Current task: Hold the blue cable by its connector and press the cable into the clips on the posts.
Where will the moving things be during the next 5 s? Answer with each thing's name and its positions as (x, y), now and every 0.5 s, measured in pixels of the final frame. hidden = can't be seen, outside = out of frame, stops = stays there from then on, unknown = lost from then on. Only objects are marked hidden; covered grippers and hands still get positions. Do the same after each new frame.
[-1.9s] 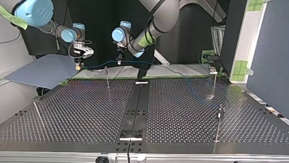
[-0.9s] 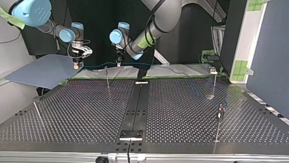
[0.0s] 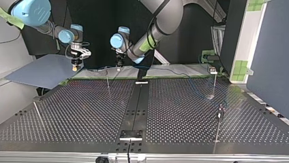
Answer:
blue cable: (171, 71) (171, 74) (171, 76) (170, 79) (170, 81) (169, 84) (168, 85) (168, 83) (168, 79) (168, 76) (169, 74)
robot's left gripper: (119, 70) (121, 73) (121, 73) (122, 78) (124, 83) (125, 83) (126, 84) (126, 83) (124, 77) (121, 70) (116, 63)
robot's right gripper: (77, 68) (79, 69) (81, 67) (80, 69) (79, 72) (77, 75) (73, 77) (72, 76) (74, 76) (76, 76) (77, 76)

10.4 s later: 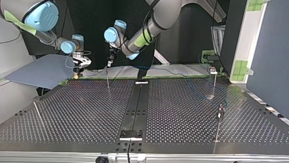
robot's left gripper: (110, 64) (110, 63) (111, 63) (111, 63) (109, 65) (113, 66) (118, 61) (123, 57) (126, 55) (132, 50) (139, 43)
robot's right gripper: (79, 76) (79, 76) (79, 76) (79, 76) (80, 76) (80, 76) (80, 76) (81, 76) (80, 76) (76, 77) (71, 81)

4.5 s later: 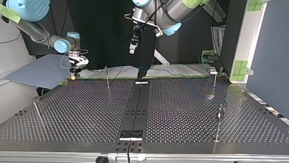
blue cable: (168, 72) (167, 74) (166, 75) (165, 77) stops
robot's left gripper: (132, 50) (139, 43) (146, 35) (151, 31) stops
robot's right gripper: (76, 77) (71, 81) (71, 83) (64, 89) stops

